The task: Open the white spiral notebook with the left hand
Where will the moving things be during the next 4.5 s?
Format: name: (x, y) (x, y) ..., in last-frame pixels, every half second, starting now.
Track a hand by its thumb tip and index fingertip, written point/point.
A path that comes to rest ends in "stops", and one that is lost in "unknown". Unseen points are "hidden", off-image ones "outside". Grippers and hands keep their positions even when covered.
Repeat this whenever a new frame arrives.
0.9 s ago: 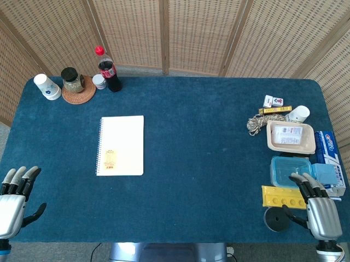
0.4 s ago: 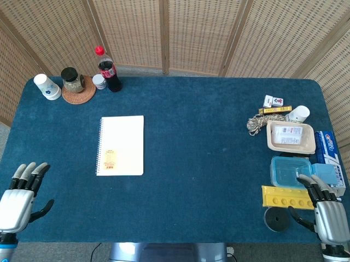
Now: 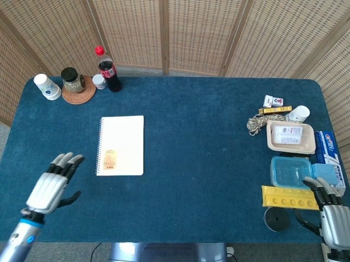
white spiral notebook: (120, 146) (120, 146) (120, 146) (120, 145) (116, 142) (113, 139) (102, 137) (93, 139) stops
left robot hand: (80, 192)/(83, 158) (120, 183)/(130, 152) (139, 177)/(147, 149) (142, 175)/(149, 145) (137, 169)/(142, 141) (119, 162)/(121, 132) (73, 156)/(64, 128) (28, 172)/(11, 149) (20, 183)/(8, 156) (25, 200)/(22, 171)
right robot hand: (295, 210)/(304, 181) (305, 212)/(316, 183) (314, 214)/(328, 185) (319, 216)/(334, 186) (322, 216)/(339, 186) (324, 216)/(343, 186) (324, 214)/(342, 185) (316, 212)/(333, 182) (305, 208)/(319, 178) (297, 206)/(309, 175)

